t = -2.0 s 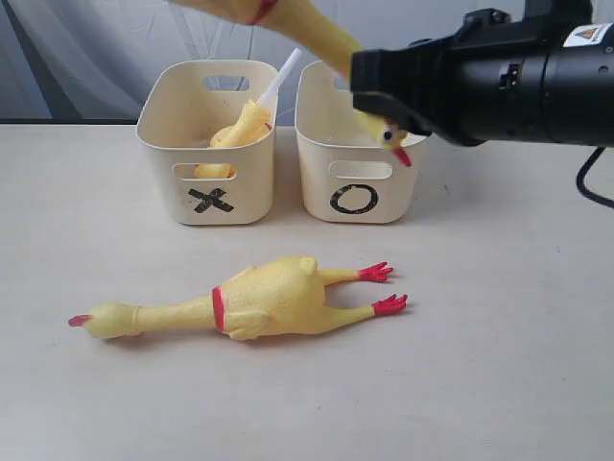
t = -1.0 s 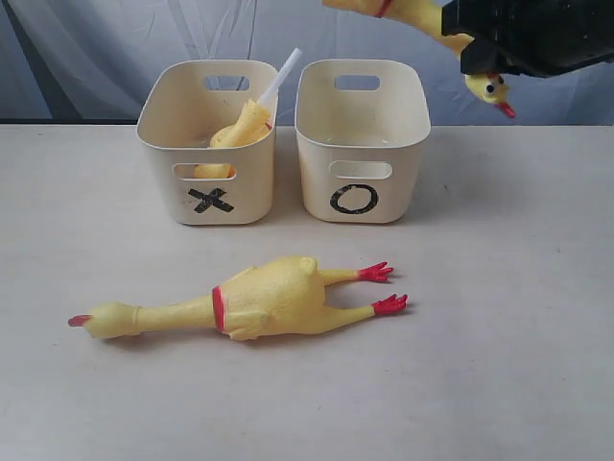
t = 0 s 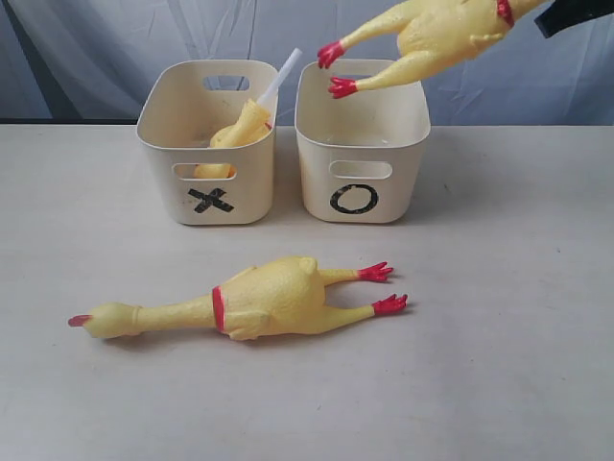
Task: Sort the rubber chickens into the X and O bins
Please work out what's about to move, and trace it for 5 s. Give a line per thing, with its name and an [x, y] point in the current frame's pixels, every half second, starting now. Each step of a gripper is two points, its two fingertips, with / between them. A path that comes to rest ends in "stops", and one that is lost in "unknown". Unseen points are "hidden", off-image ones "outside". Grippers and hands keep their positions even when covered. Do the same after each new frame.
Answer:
yellow rubber chicken: [449, 31] [434, 21] [405, 40] [390, 64] [380, 86] [371, 109] [369, 113] stops
cream bin marked O: [361, 142] [361, 142] [361, 142] [358, 143] [353, 143] [347, 144] stops
robot's right gripper: outside outside outside outside [454, 7]/outside [448, 25]/[450, 18] [447, 29]/[448, 22] [445, 47]/[448, 11] [451, 46]/[454, 2] outside outside

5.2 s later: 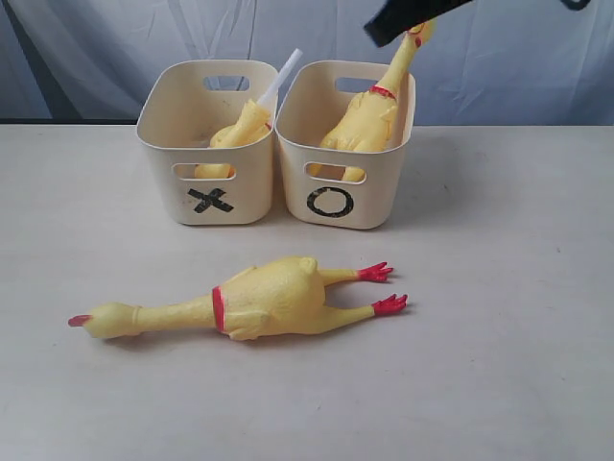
yellow rubber chicken: [251, 303] [251, 303] [251, 303] [251, 303] [251, 303] [244, 299] [226, 286] [237, 215] [247, 144] [376, 65] [487, 24]
robot's right gripper: outside [257, 153]/[258, 153] [176, 290]/[176, 290] [127, 333]/[136, 283] [137, 341]/[143, 293] [146, 334]/[148, 313] [101, 282]/[107, 262] [50, 188]/[62, 165] [52, 30]/[72, 9] outside outside

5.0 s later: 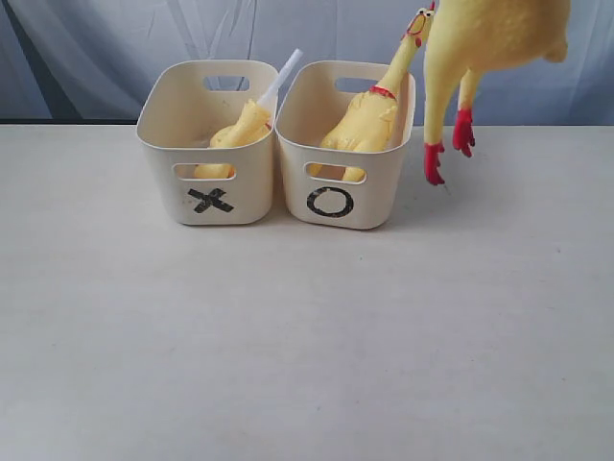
yellow rubber chicken: [487, 24] [474, 16] [438, 30] [390, 54] [350, 75] [345, 85] [340, 94] [335, 99] [325, 97] [315, 96] [315, 97]
robot's right gripper: outside outside outside outside outside outside outside/[355, 4] [339, 2]/[357, 8] [335, 12]/[360, 21] outside/[377, 11] outside

